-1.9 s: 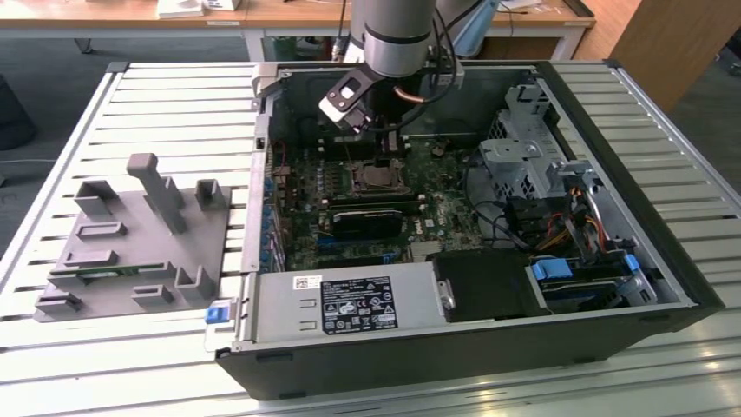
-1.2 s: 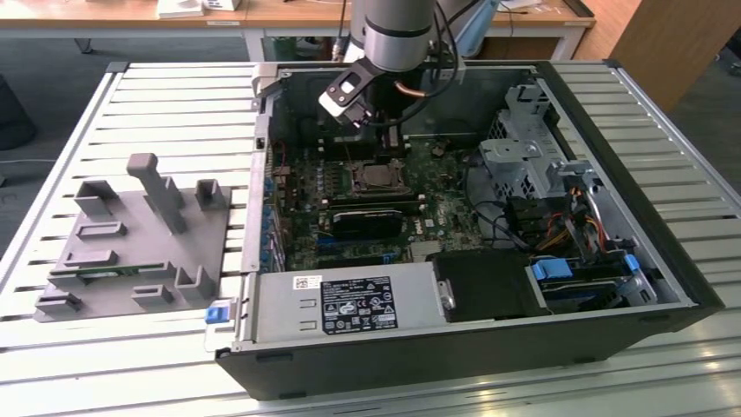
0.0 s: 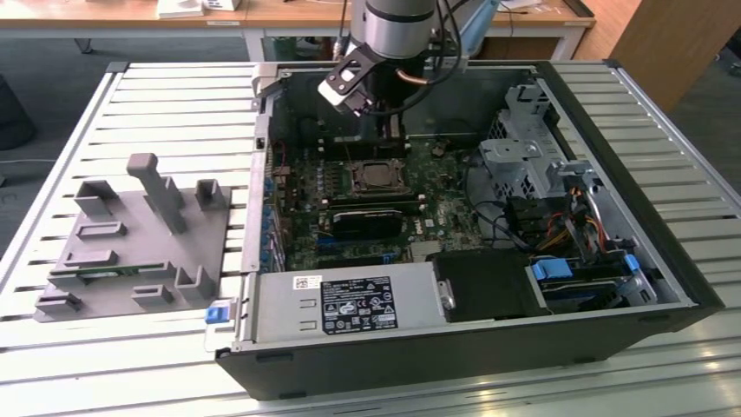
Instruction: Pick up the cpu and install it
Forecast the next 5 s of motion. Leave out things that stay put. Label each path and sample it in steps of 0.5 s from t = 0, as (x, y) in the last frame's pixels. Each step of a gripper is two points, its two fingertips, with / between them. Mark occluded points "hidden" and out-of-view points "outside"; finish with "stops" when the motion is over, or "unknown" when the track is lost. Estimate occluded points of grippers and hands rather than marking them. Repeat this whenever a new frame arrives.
gripper: (383, 162)/(383, 162) (384, 155)/(384, 155) (385, 145)/(385, 145) stops

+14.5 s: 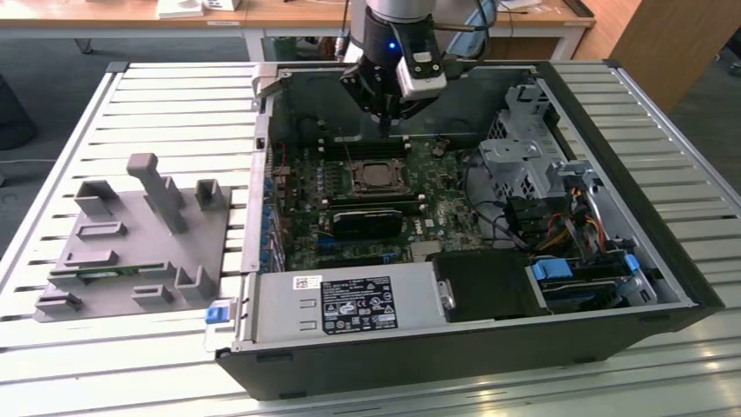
gripper: (384, 143)/(383, 143) (384, 143)/(383, 143) (384, 144)/(383, 144) (384, 144)/(383, 144) (384, 144)/(384, 144) (376, 145)/(376, 145) (367, 148)/(367, 148) (359, 152)/(359, 152) (349, 154)/(349, 154) (343, 154)/(343, 154) (339, 153)/(339, 153)

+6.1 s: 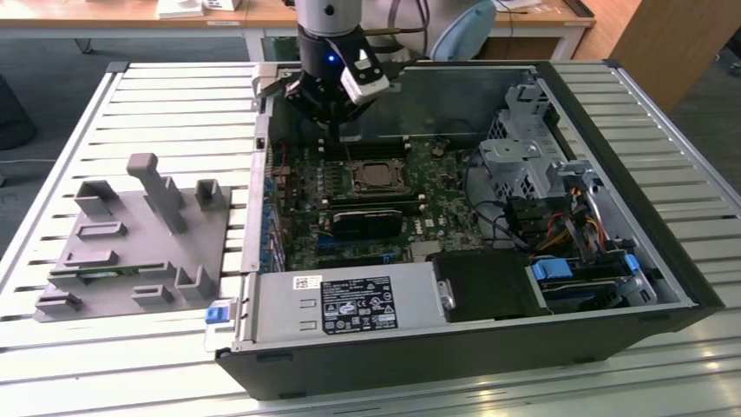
metal CPU socket lever: (347, 152) (348, 151) (349, 151) (357, 151) (366, 151) stops
gripper: (334, 148)/(334, 148) (335, 147)/(335, 147) (341, 147)/(340, 147) (350, 146)/(350, 146) (354, 146)/(354, 146) (354, 144)/(353, 144) (357, 146)/(356, 146) (360, 149)/(360, 149) (362, 152)/(362, 152) (365, 153)/(365, 153) (368, 153)/(368, 153)

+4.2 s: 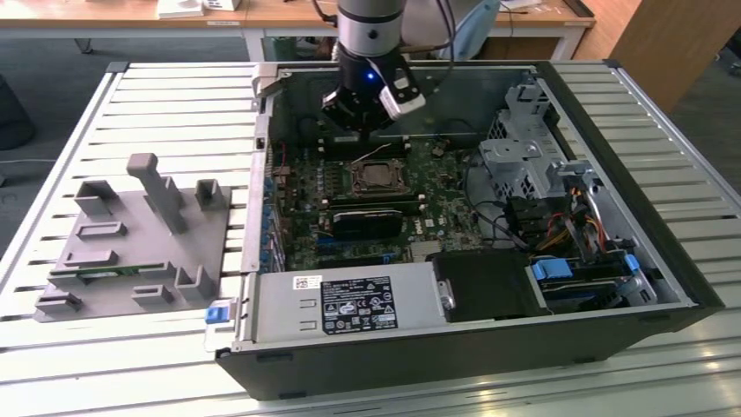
gripper: (364, 153)/(363, 153) (367, 153)/(366, 153) (369, 154)/(369, 154) (370, 154)/(370, 154) (372, 155)/(371, 155) (374, 156)/(373, 156) (376, 156)/(376, 156) (379, 157)/(379, 157) stops

